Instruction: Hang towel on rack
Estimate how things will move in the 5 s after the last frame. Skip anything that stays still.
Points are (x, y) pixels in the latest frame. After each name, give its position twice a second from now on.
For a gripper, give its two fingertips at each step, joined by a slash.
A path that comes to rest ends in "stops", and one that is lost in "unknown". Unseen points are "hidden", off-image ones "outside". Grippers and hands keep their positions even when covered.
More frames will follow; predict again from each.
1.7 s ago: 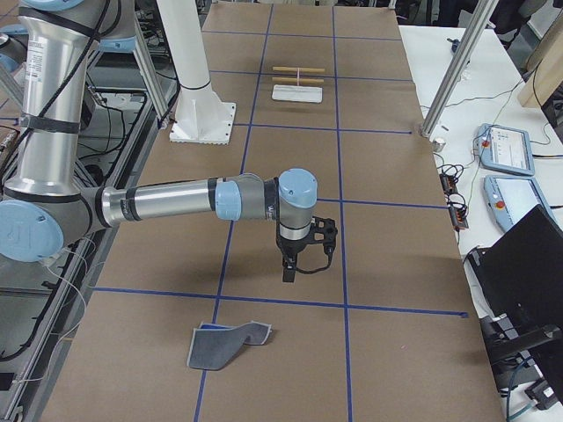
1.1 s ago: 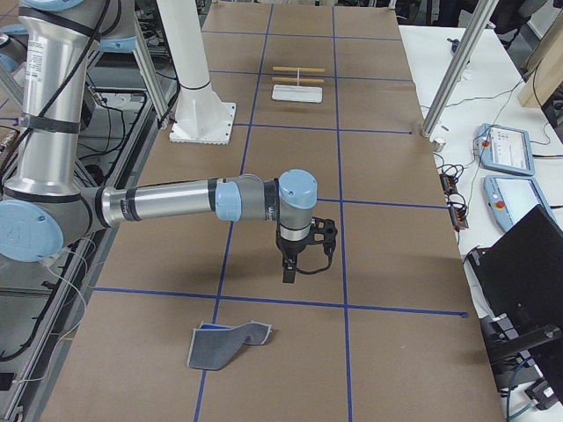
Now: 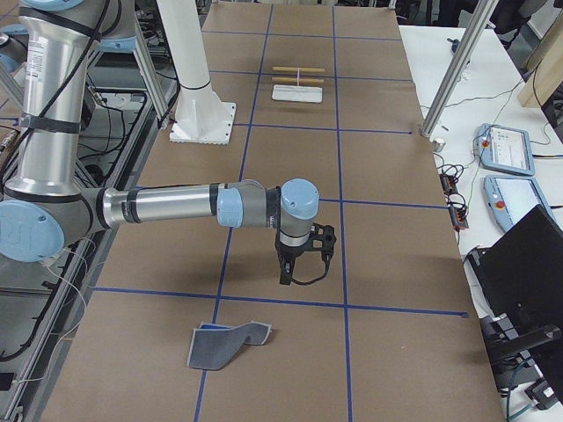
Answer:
grey towel: (224, 344) (224, 344) (224, 344) (224, 344) (224, 344) (225, 344) (228, 341) (231, 339) (253, 306) (291, 246) (329, 186)
robot's left gripper: outside/(317, 5) outside/(317, 5) outside/(317, 6) outside/(317, 6) outside/(317, 6) outside/(317, 6) outside/(318, 6) outside/(318, 6) outside/(320, 5) outside/(332, 4) (346, 9)/(347, 12)
robot's right gripper: (288, 251)/(284, 280) (289, 242)/(283, 270) (293, 237)/(288, 266) (292, 247)/(288, 276) (285, 288)/(283, 316) (266, 309)/(264, 333) (253, 320)/(251, 340) (252, 329)/(252, 331) (275, 301)/(275, 303) (326, 235)/(327, 236) (354, 160)/(354, 161)

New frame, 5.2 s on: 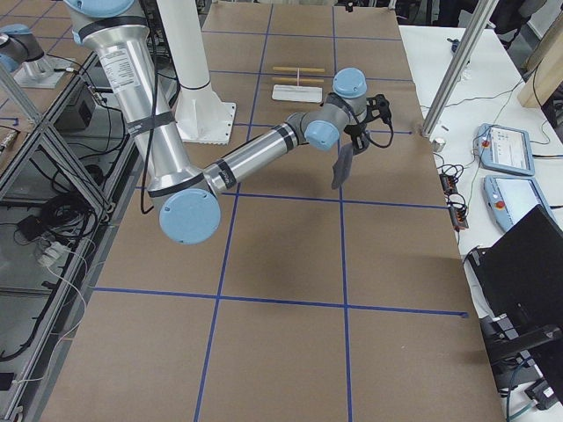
grey towel: (342, 165) (339, 134) (335, 102) (333, 87) (333, 84) (333, 82) (329, 81) stops
robot's left gripper: (346, 12)/(349, 14) (348, 14)/(352, 12) (341, 23)/(351, 18) (336, 38)/(349, 32) (332, 45)/(347, 38) (330, 49)/(346, 42) (335, 52)/(351, 45) stops
robot's right gripper: (356, 143)/(357, 144) (352, 104)/(353, 105) (343, 77)/(343, 78) (340, 67)/(340, 67) (339, 65)/(339, 65) (337, 63)/(338, 63) (332, 61)/(333, 61) stops

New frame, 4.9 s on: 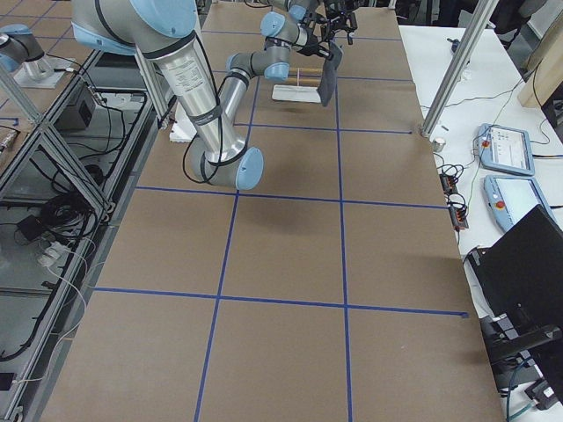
grey towel: (329, 76) (327, 76) (326, 75) (327, 75) (328, 77) (328, 79) (320, 81) (313, 84) (311, 84) (309, 84) (305, 84)
robot's left gripper: (332, 54)/(349, 47) (334, 55)/(347, 50) (338, 55)/(343, 53) (340, 54)/(341, 54) (340, 54)/(340, 54) (338, 54)/(338, 54) (331, 56)/(331, 56) (320, 62)/(320, 62) (319, 61)/(319, 61) (315, 63)/(315, 63) (307, 64)/(307, 64)
robot's right gripper: (331, 58)/(332, 58) (329, 59)/(330, 60) (328, 57)/(329, 57) (328, 56)/(329, 57) (329, 56)/(331, 57) (324, 59)/(337, 64) (324, 83)/(335, 96) (328, 112)/(338, 129) (330, 129)/(336, 150) (329, 149)/(329, 173) (329, 174)/(329, 200)

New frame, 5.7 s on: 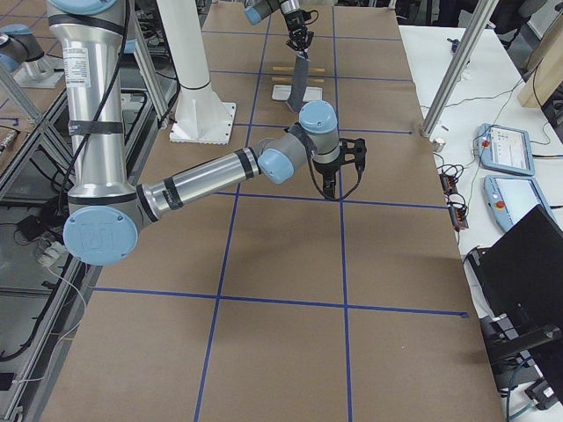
robot's left gripper: (305, 61)/(305, 60) (302, 62)/(302, 62) (296, 64)/(296, 64) (294, 60)/(294, 60) (301, 53)/(301, 53) (308, 51)/(308, 51) (309, 51)/(309, 51) (307, 51)/(307, 51) (306, 52)/(306, 52) (303, 55)/(310, 51) (302, 52)/(315, 45)

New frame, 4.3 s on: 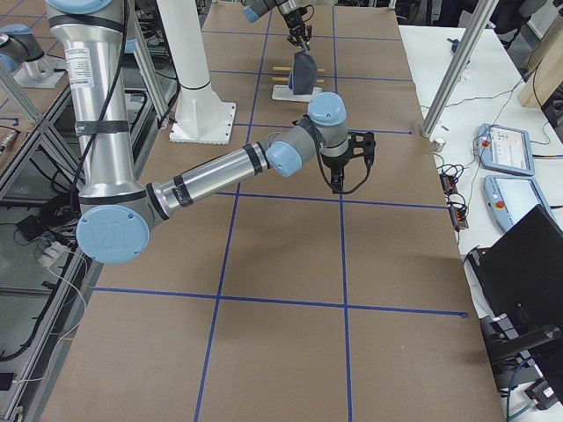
robot's left gripper: (305, 53)/(307, 52) (300, 54)/(313, 48) (308, 45)/(319, 39) (319, 25)/(323, 29) (319, 7)/(318, 15) outside/(310, 5) outside/(304, 2) stops
robot's right gripper: (341, 165)/(340, 191) (341, 165)/(341, 191) (344, 171)/(344, 197) (349, 205)/(352, 233) (346, 255)/(352, 284) (332, 274)/(337, 304) (326, 277)/(329, 308) (326, 268)/(329, 298) (322, 253)/(325, 282) (319, 243)/(322, 271) (313, 253)/(315, 282)

